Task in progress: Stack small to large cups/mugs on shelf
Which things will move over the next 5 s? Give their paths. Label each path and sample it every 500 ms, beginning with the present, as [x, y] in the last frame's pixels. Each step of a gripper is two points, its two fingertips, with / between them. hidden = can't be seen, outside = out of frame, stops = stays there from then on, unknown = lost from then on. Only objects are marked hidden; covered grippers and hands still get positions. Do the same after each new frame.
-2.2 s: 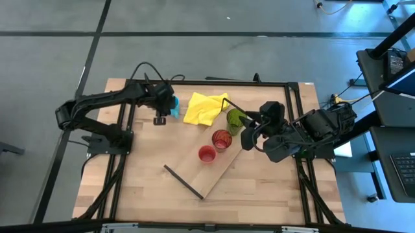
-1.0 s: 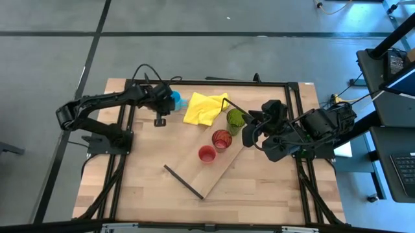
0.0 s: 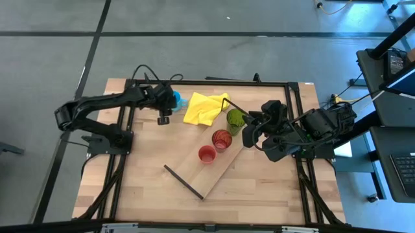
blue mug: [174, 100] [174, 95] [174, 94] [174, 93] [174, 93] [174, 93] [174, 93] [173, 93] [172, 93] [174, 105] [181, 136]
robot's left gripper: [172, 105]/[172, 110] [173, 107]/[173, 110] [174, 106]/[174, 106] [171, 97]/[172, 102] [173, 96]/[173, 101] [174, 96]/[175, 101] [173, 96]/[174, 100] [174, 97]/[174, 100] [174, 101]/[174, 101] [166, 112]/[166, 112] [167, 154]/[167, 154]

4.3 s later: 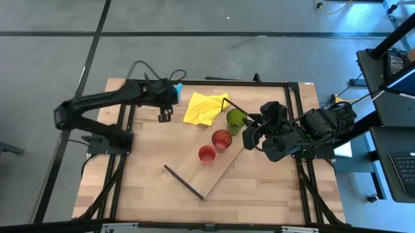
blue mug: [172, 93] [178, 124] [185, 154] [189, 171] [193, 177] [195, 178] stops
robot's left gripper: [173, 103]/[173, 104] [162, 139]/[162, 139] [173, 168]/[173, 168] [179, 175]/[179, 175] [184, 181]/[183, 181] [185, 182]/[184, 182] [187, 182]/[187, 182] [189, 181]/[186, 182] [190, 180]/[186, 182] [189, 176]/[185, 178] [191, 169]/[188, 171]
robot's right gripper: [243, 120]/[249, 116] [245, 120]/[251, 116] [245, 122]/[251, 119] [245, 124]/[251, 120] [245, 127]/[251, 123] stops

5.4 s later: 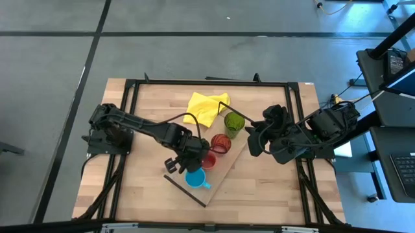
robot's left gripper: [195, 162]/[192, 164] [196, 153]/[194, 156] [174, 139]/[173, 143] [175, 154]/[173, 158] [139, 121]/[137, 125] [148, 127]/[147, 130] [157, 123]/[157, 126] [161, 130]/[162, 133] stops
robot's right gripper: [246, 128]/[251, 124] [245, 130]/[250, 126] [231, 160]/[231, 152] [213, 180]/[209, 171] [264, 145]/[260, 137] [271, 143]/[268, 136] [274, 130]/[272, 124] [260, 141]/[258, 136] stops

